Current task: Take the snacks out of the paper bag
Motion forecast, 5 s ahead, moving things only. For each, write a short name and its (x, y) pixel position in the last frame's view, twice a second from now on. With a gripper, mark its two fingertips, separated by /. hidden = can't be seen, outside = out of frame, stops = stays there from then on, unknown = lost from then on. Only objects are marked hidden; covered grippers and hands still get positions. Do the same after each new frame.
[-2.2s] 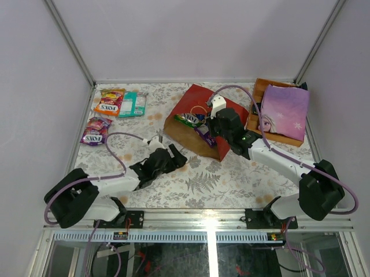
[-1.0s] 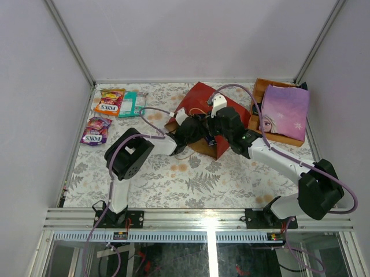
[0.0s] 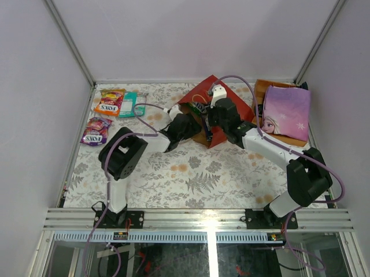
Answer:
blue Doritos bag: (206, 122) (207, 122) (208, 122) (207, 122) (199, 125) (194, 127) (194, 127) (194, 127) (193, 128) (182, 132) (154, 154)
robot's left gripper: (192, 131)/(201, 127) (202, 131)/(210, 127) (214, 127)/(214, 127) (212, 116)/(212, 116) (206, 102)/(206, 102) (170, 106)/(187, 107) (182, 123)/(197, 123) (183, 123)/(197, 121) (193, 128)/(202, 125) (190, 123)/(190, 123) (156, 151)/(159, 150)

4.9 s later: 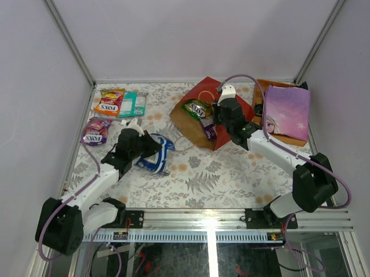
blue Doritos bag: (155, 153) (145, 159) (145, 159) (145, 159) (135, 155) (135, 155) (137, 157) (146, 164) (154, 171) stops
green Fox's candy packet: (197, 109) (197, 109) (197, 110) (197, 110) (197, 110) (197, 111) (197, 111) (196, 111) (196, 111) (195, 114) (194, 116)
robot's left gripper: (162, 146)/(163, 146) (127, 149)/(143, 137) (137, 150)/(147, 143) (138, 157)/(146, 149) (121, 151)/(132, 136) (136, 133)/(152, 122) (154, 167)/(170, 157) (160, 168)/(177, 158) (121, 160)/(127, 146) (127, 147)/(128, 142) (133, 143)/(133, 143)
robot's right gripper: (215, 111)/(215, 111) (215, 111)/(215, 111) (214, 112)/(214, 112) (214, 113)/(214, 113) (214, 113)/(214, 113) (213, 113)/(213, 113) (213, 114)/(213, 114) (214, 114)/(214, 114) (213, 114)/(213, 114) (204, 115)/(223, 113) (163, 106)/(184, 96)

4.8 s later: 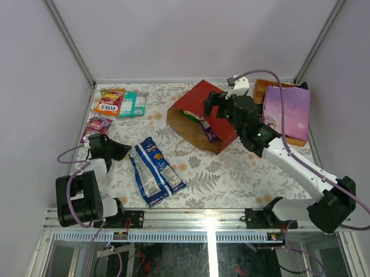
blue Doritos bag: (154, 171) (154, 171) (155, 172) (157, 173) (157, 173) (153, 166) (155, 166) (156, 163) (156, 159) (155, 161) (145, 162)
robot's left gripper: (132, 146)/(132, 146) (126, 135)/(126, 135) (129, 152)/(129, 150) (132, 162)/(136, 154) (134, 153)/(135, 151) (127, 140)/(127, 140) (94, 124)/(94, 124) (137, 151)/(142, 145) (143, 132)/(143, 131) (141, 138)/(141, 138) (142, 127)/(142, 127)
robot's right gripper: (203, 101)/(224, 99) (145, 132)/(162, 121) (151, 137)/(163, 133) (146, 142)/(156, 141) (148, 144)/(148, 144) (147, 135)/(147, 135) (157, 139)/(157, 139) (150, 124)/(164, 119) (164, 144)/(165, 144) (171, 171)/(171, 171) (151, 175)/(151, 175)

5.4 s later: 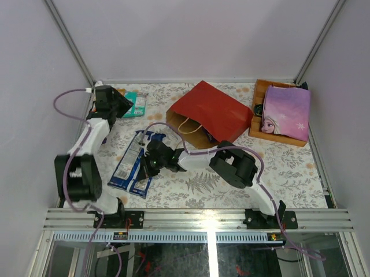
blue Doritos bag: (136, 163) (141, 162) (141, 162) (141, 162) (132, 158) (121, 154) stops
robot's left gripper: (129, 107)/(133, 103) (132, 134)/(140, 127) (150, 155)/(157, 136) (151, 163)/(156, 145) (138, 162)/(144, 145) (125, 157)/(131, 141) (125, 149)/(132, 132) (136, 128)/(151, 115) (159, 124)/(174, 117) (163, 134)/(178, 128) (188, 113)/(200, 106)
robot's right gripper: (138, 180)/(138, 180) (153, 173)/(166, 162) (186, 156)/(204, 147) (195, 155)/(214, 147) (200, 152)/(219, 146) (198, 154)/(217, 147) (191, 165)/(206, 152) (194, 144)/(212, 131) (190, 128)/(207, 115) (194, 106)/(194, 106) (200, 83)/(200, 83)

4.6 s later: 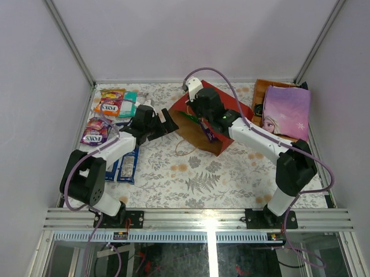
red paper bag: (209, 118) (209, 115) (211, 106) (213, 104) (214, 105) (214, 107) (212, 109) (211, 111) stops
purple and white snack packet: (209, 130) (209, 127) hidden hidden hidden hidden (177, 116) (170, 110) (163, 105) (161, 107) (160, 108)
green Fox's candy packet: (193, 116) (198, 110) (198, 100) hidden hidden hidden (200, 104) (200, 107) (199, 109) stops
robot's left gripper: (165, 134)/(180, 128) (189, 115)/(201, 107) (178, 92)/(190, 85) (184, 113)/(198, 107) (202, 119)/(216, 116) (205, 124)/(205, 124) (174, 110)/(174, 110) (159, 102)/(159, 102) (158, 102)/(159, 101) (153, 115)/(164, 104) (167, 83)/(167, 83)
robot's right gripper: (194, 103)/(194, 103) (201, 83)/(201, 83) (205, 86)/(205, 86) (207, 83)/(207, 83) (207, 86)/(207, 86) (213, 93)/(213, 93) (216, 92)/(216, 92) (224, 95)/(224, 95) (224, 96)/(224, 96) (224, 98)/(224, 98) (224, 100)/(224, 100)

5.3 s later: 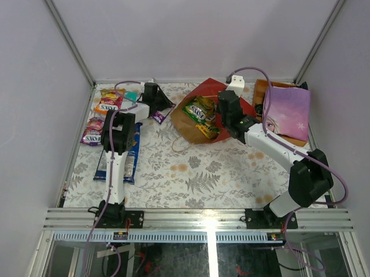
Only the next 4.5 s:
purple and white snack packet: (161, 111) (155, 107) (153, 105) stops
yellow M&M's packet: (206, 130) (207, 132) (208, 135) (208, 137) (208, 136) (209, 135) (207, 130) (201, 129) (177, 134) (161, 145)
robot's left gripper: (170, 103)/(170, 103) (161, 98)/(161, 97) (157, 92)/(162, 85) (156, 85)/(170, 77) (190, 129)/(205, 124) (201, 140)/(209, 137) (206, 134)/(214, 131) (202, 130)/(202, 130) (177, 134)/(177, 134) (148, 153)/(161, 144)
robot's right gripper: (224, 100)/(224, 100) (227, 102)/(227, 102) (229, 101)/(229, 101) (231, 97)/(231, 97) (231, 96)/(231, 96) (230, 97)/(230, 97) (230, 98)/(230, 98) (230, 97)/(230, 97) (230, 97)/(230, 97) (227, 100)/(227, 100)

